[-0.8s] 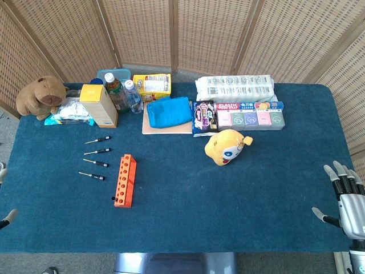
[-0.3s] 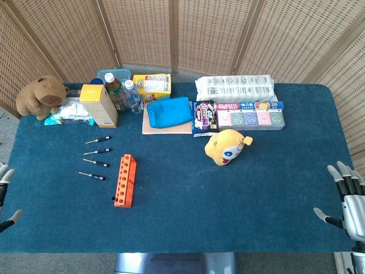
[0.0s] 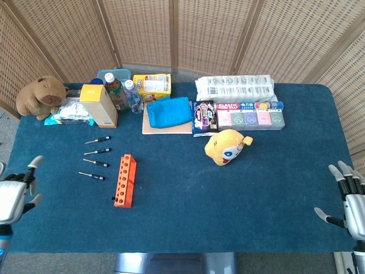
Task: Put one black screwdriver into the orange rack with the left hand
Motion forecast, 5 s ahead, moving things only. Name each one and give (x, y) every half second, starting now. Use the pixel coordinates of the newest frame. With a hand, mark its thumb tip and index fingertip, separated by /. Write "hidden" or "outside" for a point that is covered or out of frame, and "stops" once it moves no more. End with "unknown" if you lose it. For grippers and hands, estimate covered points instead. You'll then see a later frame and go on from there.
black screwdriver: (93, 176) (93, 176) (93, 176) (93, 176) (93, 176) (93, 176) (93, 176) (94, 174) (95, 177) (94, 180) (98, 186)
left robot hand: (40, 196)/(42, 158) (68, 185)/(74, 165) (84, 181)/(91, 167) (90, 181)/(98, 170) (96, 180)/(103, 171) (100, 180)/(103, 174) (101, 180)/(104, 175) (100, 180)/(103, 176) (94, 180)/(98, 176) (87, 181)/(91, 178) (90, 187)/(94, 184)

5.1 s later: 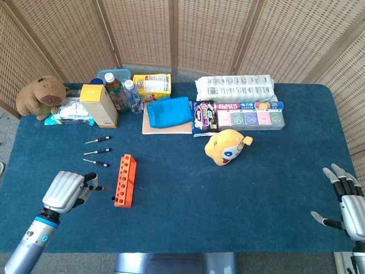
black screwdriver: (100, 188) (102, 192) (106, 193) (109, 192) (112, 193) (113, 193) (111, 191) (112, 192) (112, 193) (113, 193) (116, 194)
left robot hand: (92, 188)/(95, 186) (93, 192)/(97, 190) (98, 192)/(102, 190) (102, 192)/(106, 190) (104, 192)/(108, 190) (106, 191)/(109, 189) (103, 191)/(107, 188) (104, 192)/(108, 190) (105, 192)/(109, 189) (105, 192)/(110, 186) (103, 191)/(112, 174)

